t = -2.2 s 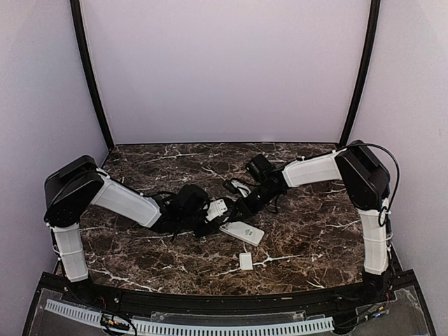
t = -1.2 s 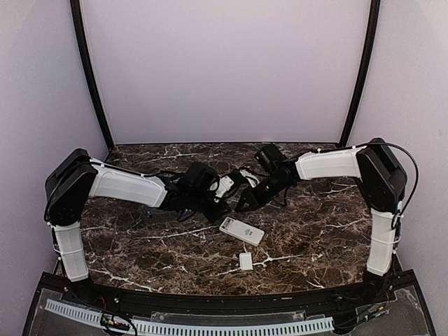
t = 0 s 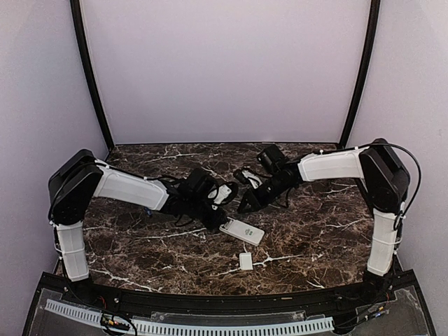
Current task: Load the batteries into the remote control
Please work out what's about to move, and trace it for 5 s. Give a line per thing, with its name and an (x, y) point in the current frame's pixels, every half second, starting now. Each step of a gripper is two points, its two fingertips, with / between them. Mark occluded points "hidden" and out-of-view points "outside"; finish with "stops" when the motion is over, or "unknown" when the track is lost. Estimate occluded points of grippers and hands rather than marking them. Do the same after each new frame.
blue battery: (148, 212) (148, 212) (148, 212) (148, 212) hidden hidden (207, 156) (189, 165) (186, 163) (186, 162) (191, 162)
robot's left gripper: (223, 217)/(226, 220) (151, 176)/(169, 173) (133, 208)/(150, 202) (143, 214)/(150, 212) (148, 213)/(149, 212) (199, 180)/(200, 180) (205, 159)/(206, 160) (185, 170)/(186, 170) (185, 166)/(186, 166) (185, 166)/(186, 166) (190, 166)/(191, 166)
robot's right gripper: (239, 211)/(242, 210) (247, 197)/(250, 196) (250, 201)/(253, 200) (251, 203)/(254, 202) (251, 203)/(255, 202) (246, 179)/(249, 178) (249, 174)/(253, 172) (235, 228)/(248, 210) (237, 239)/(246, 221) (238, 237)/(241, 224) (234, 230)/(239, 209)

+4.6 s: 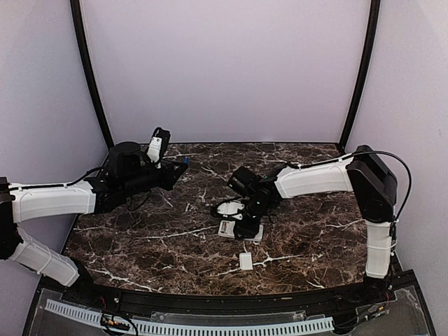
blue battery: (186, 162) (192, 162) (205, 168) (212, 171) hidden hidden (209, 170) (236, 164) (235, 190) (228, 217) hidden
robot's left gripper: (185, 166)/(186, 166) (191, 166)/(192, 166) (203, 170)/(204, 172) (211, 175)/(211, 177) (212, 169)/(213, 171) (211, 170)/(212, 172) (209, 166)/(213, 176) (206, 168)/(212, 205) (208, 193)/(213, 223) (210, 221)/(210, 242) (223, 228)/(223, 228)
robot's right gripper: (238, 237)/(240, 223) (231, 219)/(238, 198) (251, 134)/(261, 126) (225, 156)/(235, 153) (218, 166)/(227, 163) (213, 169)/(218, 167) (214, 168)/(215, 167) (247, 153)/(247, 153) (237, 192)/(238, 191) (229, 214)/(229, 213) (233, 214)/(234, 214)

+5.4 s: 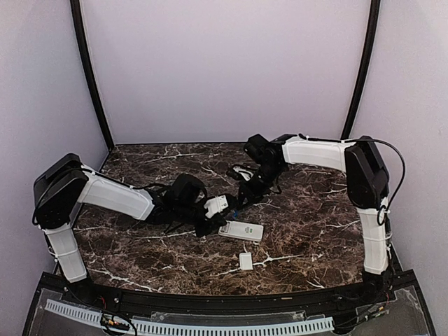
blue battery: (235, 213) hidden hidden (230, 211) (228, 221) (227, 225) stops
robot's left gripper: (226, 224)/(226, 224) (226, 228)/(226, 228) (226, 229)/(226, 229) (226, 203)/(228, 207) (206, 221)/(210, 237) (210, 224)/(213, 240) (211, 223)/(214, 239) (211, 223)/(214, 239) (214, 229)/(216, 240) stops
robot's right gripper: (239, 208)/(240, 208) (239, 209)/(240, 209) (240, 209)/(241, 209) (236, 206)/(237, 205) (229, 218)/(230, 218) (231, 220)/(232, 220) (228, 220)/(230, 219) (228, 222)/(232, 220) (227, 220)/(232, 217) (228, 215)/(230, 212) (229, 219)/(231, 217)

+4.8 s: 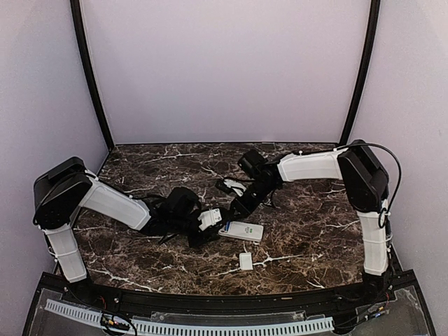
blue battery: (227, 227) (227, 227) (227, 228) (225, 228) (221, 227) (223, 227) (226, 226) (227, 225) (227, 226) (226, 227) (226, 237)
robot's left gripper: (217, 230)/(219, 238) (217, 230)/(219, 238) (217, 230)/(219, 237) (217, 229)/(219, 237) (217, 229)/(219, 237) (221, 226)/(223, 233) (222, 224)/(225, 233) (221, 220)/(225, 232) (214, 224)/(219, 239) (215, 223)/(220, 239) (217, 227)/(221, 244)
robot's right gripper: (229, 219)/(232, 217) (228, 218)/(230, 216) (228, 220)/(229, 220) (226, 227)/(227, 227) (229, 217)/(230, 216) (227, 217)/(229, 216) (230, 214)/(232, 214) (229, 214)/(232, 214) (225, 221)/(229, 220) (223, 228)/(226, 227) (223, 226)/(225, 226)

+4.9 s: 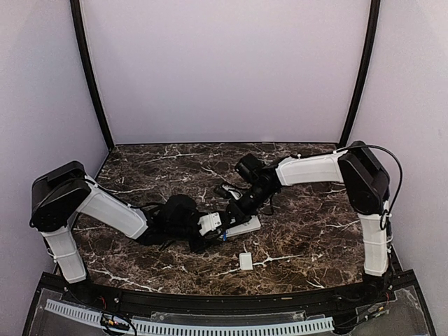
white remote control: (239, 227) (239, 227) (239, 227) (239, 227) (239, 227) (239, 227) (239, 227) (240, 226) (240, 226) (241, 225) (238, 237)
blue battery: (225, 235) (233, 244) (234, 244) (235, 244) (239, 248) (242, 244) (249, 220) (252, 218) (255, 218) (257, 221) (246, 224)
robot's left gripper: (217, 226)/(221, 243) (213, 225)/(218, 241) (182, 188)/(200, 203) (176, 186)/(195, 200) (174, 184)/(194, 197) (181, 186)/(200, 200) (203, 215)/(214, 237) (217, 215)/(225, 235) (222, 219)/(227, 236) (224, 223)/(228, 236) (220, 238)/(226, 252)
robot's right gripper: (223, 228)/(225, 228) (232, 220)/(236, 219) (228, 238)/(236, 236) (232, 239)/(238, 238) (236, 242)/(237, 242) (237, 235)/(238, 235) (243, 207)/(245, 207) (248, 208)/(249, 208) (249, 209)/(250, 209) (252, 211)/(253, 211) (241, 215)/(242, 215)

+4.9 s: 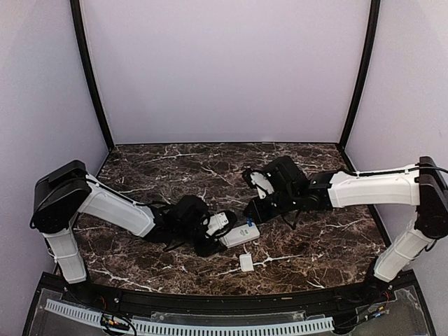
blue battery: (249, 222) (238, 230) (221, 241) stops
robot's left gripper: (220, 236)/(225, 250) (206, 232)/(216, 253) (189, 228)/(202, 240) (194, 231)/(207, 242) (195, 231)/(208, 242) (195, 231)/(208, 242) (194, 230)/(208, 242) (194, 230)/(208, 243) (200, 232)/(212, 246) (208, 239)/(218, 260) (213, 237)/(224, 255)
robot's right gripper: (245, 213)/(246, 213) (233, 221)/(234, 220) (215, 232)/(215, 232) (215, 230)/(216, 229) (217, 232)/(218, 231) (217, 232)/(218, 232) (219, 235)/(220, 235) (219, 239)/(224, 235) (217, 223)/(220, 221) (217, 232)/(218, 231) (217, 232)/(217, 232)

